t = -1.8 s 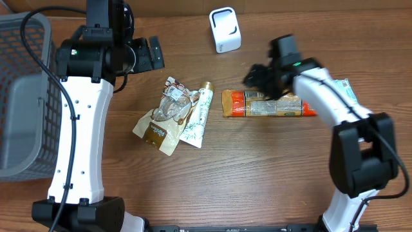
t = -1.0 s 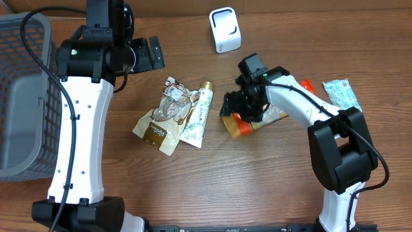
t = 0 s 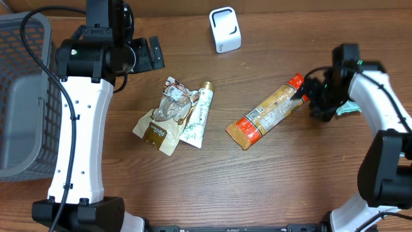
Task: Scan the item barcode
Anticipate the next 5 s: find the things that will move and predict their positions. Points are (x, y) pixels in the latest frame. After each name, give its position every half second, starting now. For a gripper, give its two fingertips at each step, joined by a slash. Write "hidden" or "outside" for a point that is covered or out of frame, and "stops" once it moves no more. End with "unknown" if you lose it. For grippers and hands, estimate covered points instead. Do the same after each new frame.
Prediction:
orange spaghetti packet: (269, 111) (265, 109) (264, 114) (268, 121) (273, 124) (273, 124) (273, 124) (283, 122) (269, 122) (255, 121) (244, 120)
right gripper: (294, 97)/(310, 111) (276, 104)/(287, 115) (269, 112)/(278, 119) (270, 117)/(276, 117) (270, 117)/(272, 111) (256, 126)/(263, 122) (255, 127)/(263, 122) (267, 135)/(274, 129) (259, 131)/(265, 128) (251, 127)/(257, 127) (245, 125)/(250, 126)

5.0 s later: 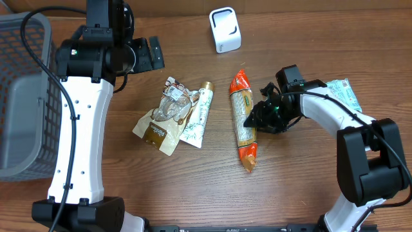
orange spaghetti packet: (244, 120) (244, 120) (244, 112) (246, 72) (244, 36) (235, 24) (236, 34) hidden hidden hidden (205, 32)
right gripper: (245, 125)/(250, 126) (243, 128)/(249, 128) (242, 122)/(248, 122) (243, 80)/(249, 84) (241, 45)/(247, 50) (233, 32)/(239, 37) (233, 43)/(239, 48) (234, 29)/(239, 32) (227, 5)/(233, 7) (224, 14)/(228, 18) (220, 23)/(222, 29)

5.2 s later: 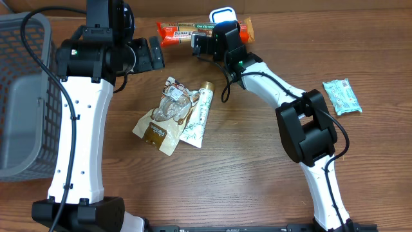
orange spaghetti packet: (205, 32) (245, 41) (286, 50) (347, 78) (359, 109) (355, 115) stops
right gripper: (219, 27)/(220, 34) (253, 43)/(256, 49) (286, 60)/(292, 64) (334, 86)/(340, 90) (343, 102)/(353, 113) (306, 86)/(322, 104) (223, 91)/(239, 98) (200, 115)/(210, 116) stops

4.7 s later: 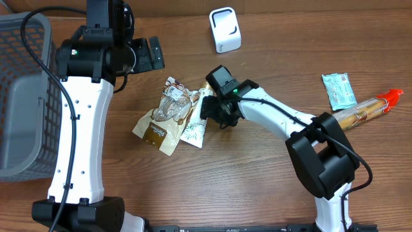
white tube with gold cap: (198, 115) (200, 116) (202, 117) (204, 119) (213, 124) (219, 125) (233, 121) (255, 116) (252, 117) (242, 122) (236, 124)
right gripper: (201, 116)/(208, 117) (199, 119)/(207, 119) (198, 122)/(207, 122) (197, 124)/(207, 125) (208, 128)/(217, 129) (215, 130)/(223, 131) (226, 128)/(235, 128) (244, 126)/(253, 124) (234, 120)/(243, 129) (218, 116)/(232, 127) (210, 115)/(230, 116)

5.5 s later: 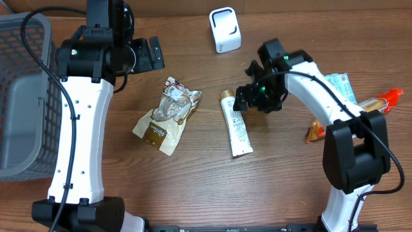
white tube with gold cap: (236, 124) (236, 124) (239, 123) (232, 125) (225, 128) (229, 128) (229, 126) (233, 110) (246, 90) hidden hidden
right gripper: (236, 109)/(248, 108) (233, 122)/(240, 122) (236, 124)/(241, 124) (228, 130)/(235, 129) (218, 133)/(227, 132) (220, 131)/(229, 131) (223, 129)/(229, 129) (229, 109)/(234, 111) (243, 92)/(247, 95) (240, 49)/(246, 52) (239, 18)/(245, 21)

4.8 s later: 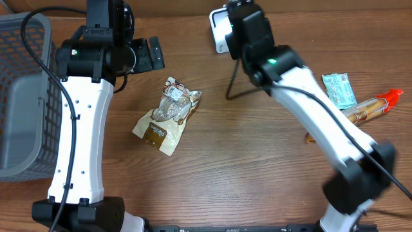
white tube with gold cap: hidden (242, 13) (237, 24) (244, 24) (243, 24) (236, 24) (255, 30) (335, 64) (343, 101) stops
right gripper: (237, 19)/(243, 22) (243, 15)/(247, 19) (239, 26)/(243, 30) (246, 26)/(249, 30) (245, 25)/(248, 29) (237, 27)/(241, 30) (252, 34)/(257, 38) (326, 69)/(332, 73) (339, 99)/(345, 105) (320, 78)/(335, 95) (295, 66)/(315, 80)

